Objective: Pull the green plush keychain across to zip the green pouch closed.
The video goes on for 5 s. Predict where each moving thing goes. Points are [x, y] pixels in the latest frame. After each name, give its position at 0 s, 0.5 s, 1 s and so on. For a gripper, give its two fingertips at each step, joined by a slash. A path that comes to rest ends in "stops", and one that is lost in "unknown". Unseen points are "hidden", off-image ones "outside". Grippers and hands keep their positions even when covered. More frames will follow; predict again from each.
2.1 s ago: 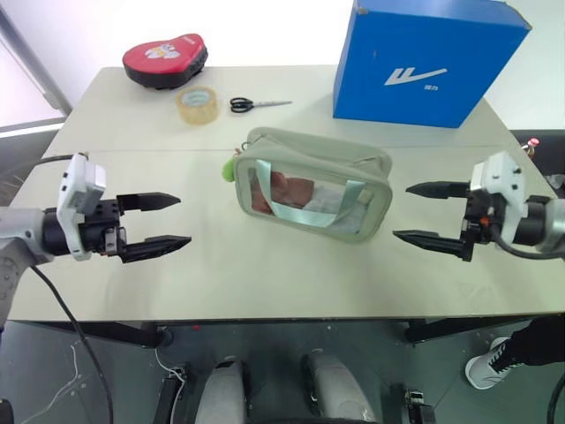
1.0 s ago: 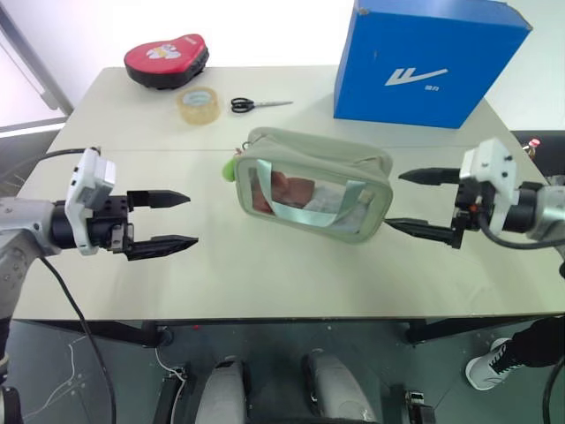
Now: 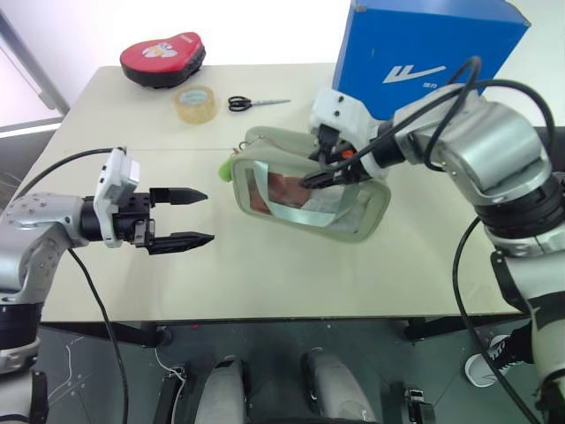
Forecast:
green pouch with clear window: [313, 184] [290, 185] [290, 189] [292, 193] [297, 192] [293, 197] stops
green plush ring keychain: [232, 170] [202, 181] [201, 181] [203, 182] [209, 177] [206, 180] stops
left gripper: [208, 197]/[215, 237] [208, 197]/[215, 237] [195, 194]/[203, 234] [177, 190]/[188, 230] [178, 188]/[188, 228] [179, 189]/[188, 230] [180, 188]/[189, 228] [178, 188]/[190, 226] [178, 186]/[190, 222] [173, 177]/[186, 208] [187, 169]/[200, 190]
right gripper: [309, 158]/[299, 183] [290, 164]/[283, 180] [292, 167]/[285, 183] [294, 168]/[287, 184] [294, 170]/[289, 186] [282, 177]/[287, 201] [298, 170]/[298, 217] [321, 167]/[321, 216] [343, 169]/[340, 211] [347, 183]/[339, 195] [345, 181]/[338, 194]

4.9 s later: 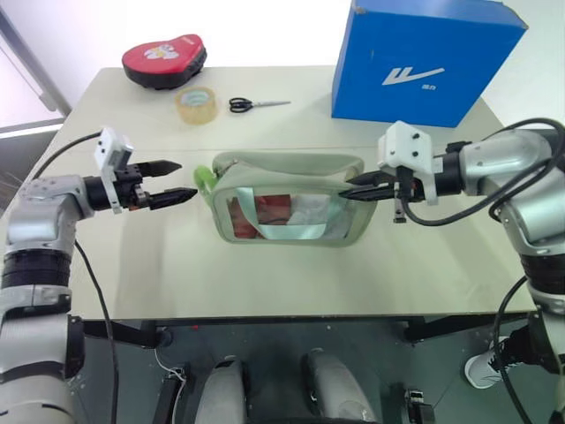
green plush ring keychain: [206, 180] [208, 180] [200, 187] [218, 150] [229, 161] [234, 170] [231, 167] [225, 166] [223, 167] [220, 172] [214, 178]
left gripper: [182, 166]/[198, 190] [206, 182]/[211, 191] [196, 184]/[197, 187] [213, 142]/[214, 147] [229, 142]/[231, 161] [237, 141]/[239, 172] [236, 125]/[243, 157] [184, 99]/[194, 132] [199, 158]/[212, 188] [211, 200]/[222, 216] [222, 207]/[225, 210]
right gripper: [345, 181]/[338, 194] [345, 181]/[338, 194] [345, 180]/[337, 193] [344, 178]/[336, 192] [343, 178]/[335, 191] [342, 178]/[334, 191] [340, 177]/[332, 189] [339, 178]/[331, 190] [337, 178]/[330, 190] [336, 179]/[330, 193] [335, 180]/[332, 207]

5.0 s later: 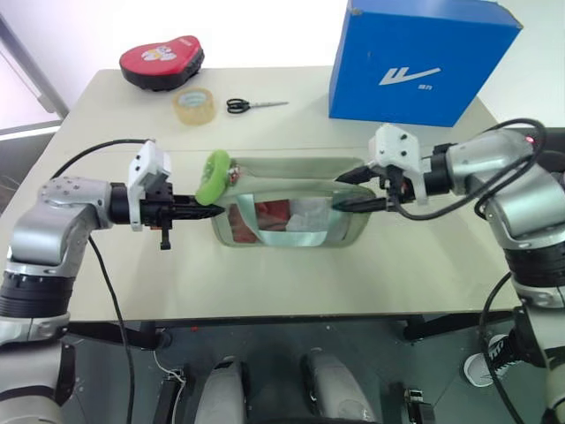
green plush ring keychain: [214, 178] [215, 178] [215, 178] [214, 178] [213, 178] [211, 180] [210, 182] [212, 181] [209, 180] [224, 167] [267, 148]
right gripper: [335, 180]/[332, 207] [292, 135]/[303, 192] [208, 134]/[230, 191] [191, 161]/[213, 204] [206, 183]/[215, 196] [204, 174]/[231, 210] [211, 181]/[222, 198] [210, 181]/[219, 204] [211, 178]/[214, 197] [228, 165]/[226, 181] [269, 147]/[265, 162]

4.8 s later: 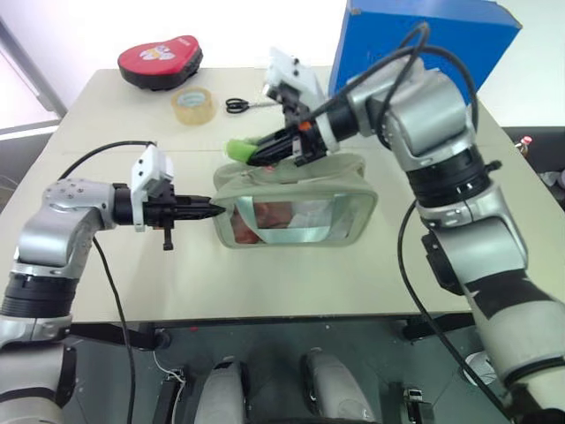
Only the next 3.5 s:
green plush ring keychain: [246, 149] [298, 145] [349, 152] [383, 165] [382, 187] hidden hidden hidden
left gripper: [222, 208]/[226, 210] [218, 206]/[221, 208] [218, 210]/[221, 213] [218, 214]/[221, 217] [216, 215]/[219, 218] [211, 212]/[215, 215] [209, 196]/[222, 228] [182, 192]/[196, 231]
right gripper: [250, 148]/[246, 163] [298, 146]/[292, 159] [347, 153]/[341, 165] [381, 166]/[374, 176] [380, 188]/[374, 198] [391, 169]/[369, 191] [396, 160]/[376, 188] [386, 175]/[372, 209]

